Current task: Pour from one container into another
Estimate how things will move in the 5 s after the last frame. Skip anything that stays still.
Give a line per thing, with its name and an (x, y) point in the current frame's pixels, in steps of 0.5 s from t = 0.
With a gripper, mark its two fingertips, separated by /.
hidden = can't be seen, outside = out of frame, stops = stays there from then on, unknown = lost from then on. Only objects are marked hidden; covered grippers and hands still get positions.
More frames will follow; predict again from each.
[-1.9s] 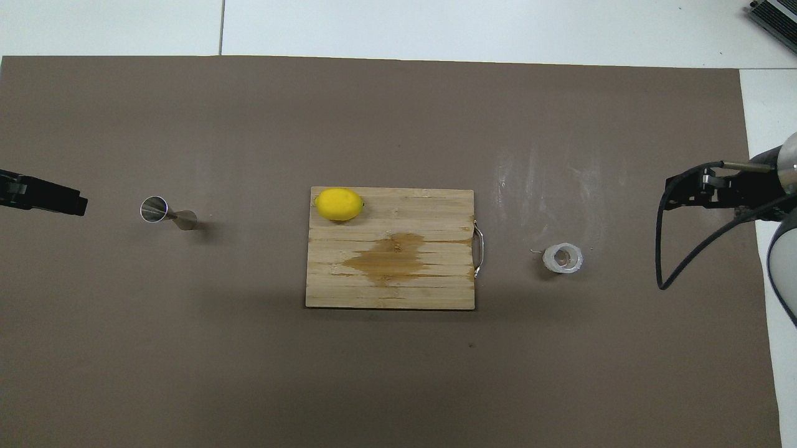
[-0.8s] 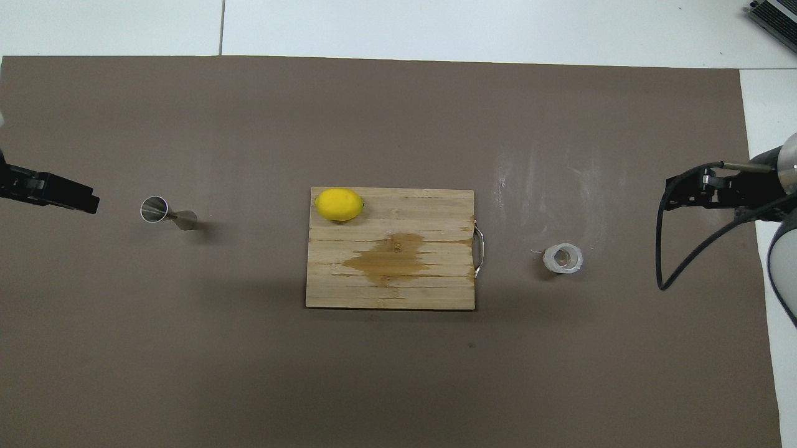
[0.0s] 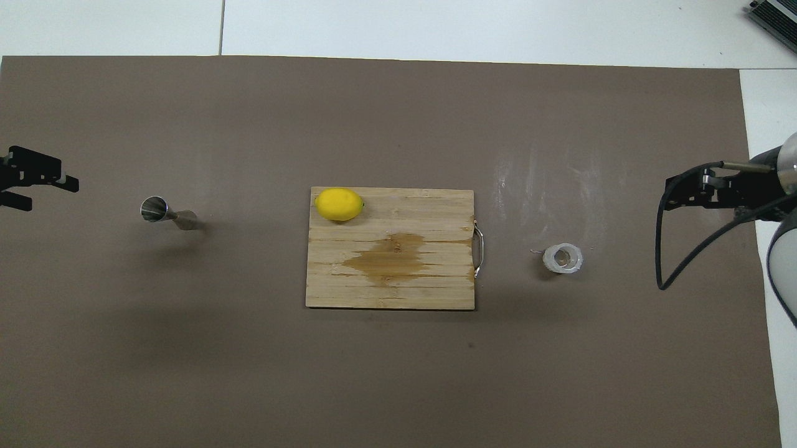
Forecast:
robot's left gripper: (73, 186)/(30, 205) (62, 178)/(39, 221) (82, 175)/(71, 226) (106, 188)/(101, 235) (139, 201)/(134, 246) (152, 200)/(148, 246) (160, 196)/(158, 242) (164, 194)/(162, 240) (168, 194)/(167, 236) (170, 197)/(169, 231) (169, 198)/(168, 230)

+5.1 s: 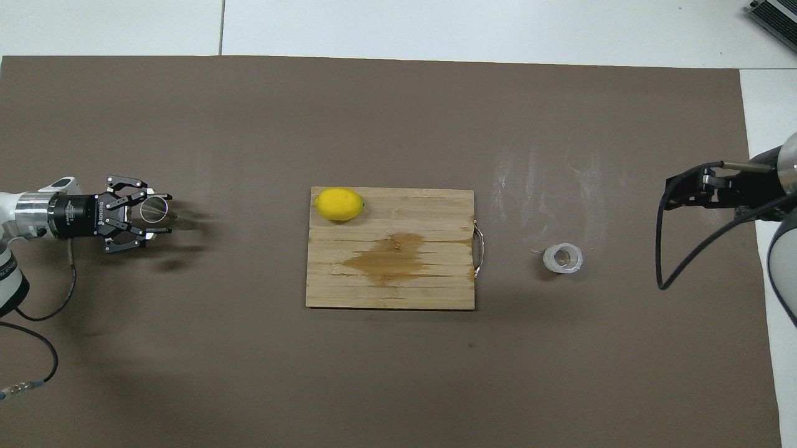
metal jigger: (168, 214) (167, 215) (167, 209) (169, 188) (209, 166) (277, 154) (337, 163) (382, 196) (390, 224) (398, 243) (406, 256)
robot's left gripper: (169, 198)/(169, 229) (170, 204)/(170, 224) (170, 199)/(170, 219) (171, 174)/(172, 196) (210, 151)/(210, 174) (283, 138)/(286, 161) (348, 147)/(355, 168) (386, 183)/(395, 204) (393, 210)/(401, 230) (399, 228)/(407, 248) (408, 241)/(415, 261)

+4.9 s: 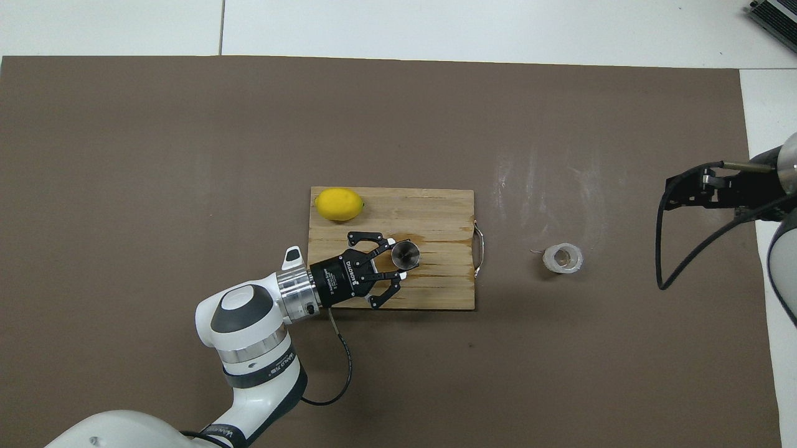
robot's left gripper: (408, 240)/(416, 260) (409, 249)/(416, 269) (409, 251)/(416, 271) (398, 237)/(413, 281) (395, 234)/(411, 278) (393, 235)/(408, 280) (390, 242)/(399, 289) (370, 239)/(373, 288) (344, 213)/(341, 264) (294, 187)/(281, 240) (243, 164)/(216, 215)
robot's right gripper: (736, 214)/(668, 202) (736, 214)/(668, 202) (736, 214)/(668, 202) (737, 214)/(670, 202) (735, 214)/(667, 203) (713, 217)/(651, 226) (659, 223)/(617, 257) (605, 219)/(590, 263) (584, 236)/(578, 279) (586, 242)/(583, 285) (578, 239)/(573, 282)

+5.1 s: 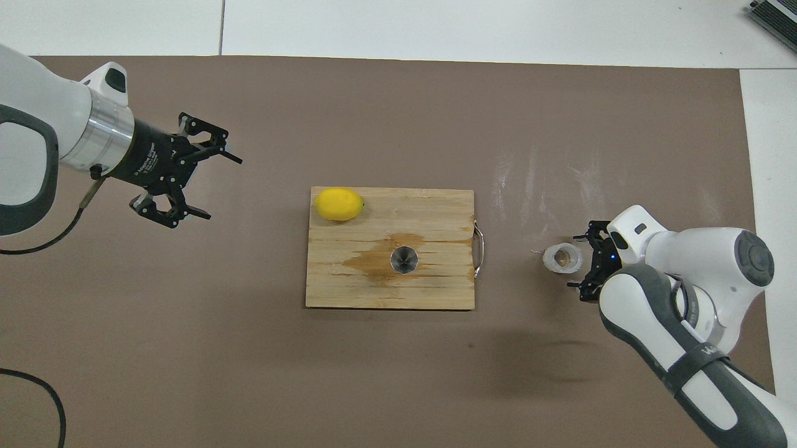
small clear cup: (563, 259) (563, 259) (563, 259) (563, 259) (560, 260) (553, 256) (537, 245) (521, 240) (503, 236) (478, 239) hidden
robot's left gripper: (235, 161)/(207, 212) (172, 163)/(130, 198) (152, 178)/(97, 194) (138, 180)/(77, 185) (129, 177)/(66, 178) (148, 186)/(87, 185) (116, 189)/(49, 190) (101, 211)/(32, 213) (101, 223)/(31, 222) stops
robot's right gripper: (577, 240)/(571, 282) (557, 240)/(550, 281) (561, 241)/(554, 282) (559, 241)/(553, 281) (557, 246)/(552, 277) (548, 244)/(545, 270) (527, 229)/(522, 255) (513, 226)/(507, 253) (502, 224)/(496, 252) (479, 230)/(470, 260) (467, 229)/(460, 258)

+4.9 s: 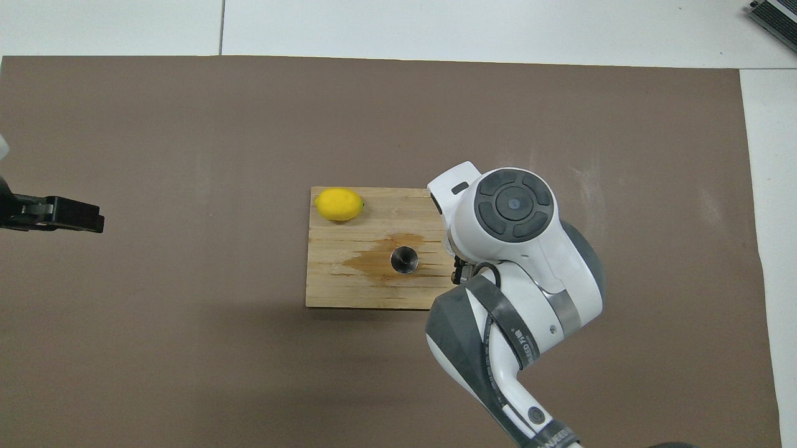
small clear cup: hidden hidden hidden (448, 234) (440, 237) (433, 240) (434, 243) (435, 245) (435, 251) (436, 257) (439, 258)
robot's left gripper: (97, 224)/(27, 223) (97, 223)/(27, 223) (95, 223)/(25, 222) (88, 220)/(17, 220) (75, 218)/(4, 216) (63, 214)/outside (55, 212)/outside (52, 213)/outside (50, 213)/outside (57, 211)/outside (66, 214)/outside
robot's right gripper: (468, 231)/(462, 260) (454, 229)/(449, 258) (443, 229)/(439, 258) (446, 223)/(444, 252) (436, 224)/(436, 253) (433, 221)/(434, 250) (433, 223)/(436, 251) (434, 223)/(439, 251) (433, 228)/(439, 254) (434, 232)/(441, 258) (439, 234)/(447, 260)

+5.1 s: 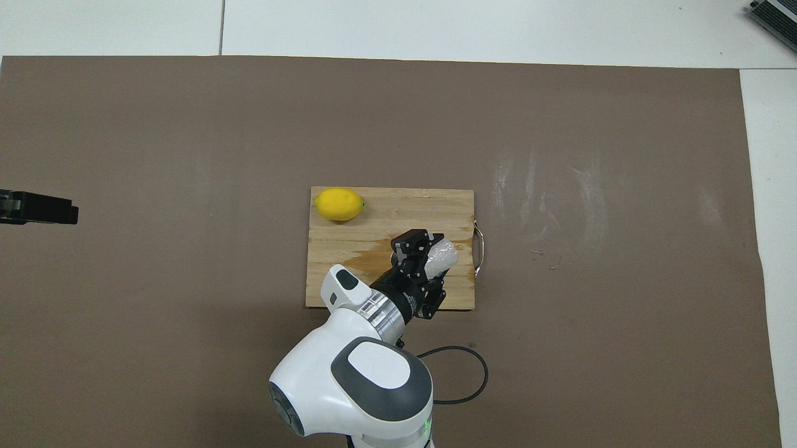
small clear cup: (440, 258) (440, 256) (448, 252) (452, 250) (467, 242) (491, 235) hidden (524, 241) (541, 252) (548, 259) (552, 262)
robot's right gripper: (439, 234)/(447, 259) (440, 232)/(447, 258) (448, 227)/(454, 253) (451, 229)/(453, 256) (464, 222)/(461, 250) (493, 222)/(484, 249) (510, 226)/(503, 252) (527, 231)/(523, 255) (546, 245)/(545, 269) (547, 248)/(546, 275) (554, 241)/(552, 284)

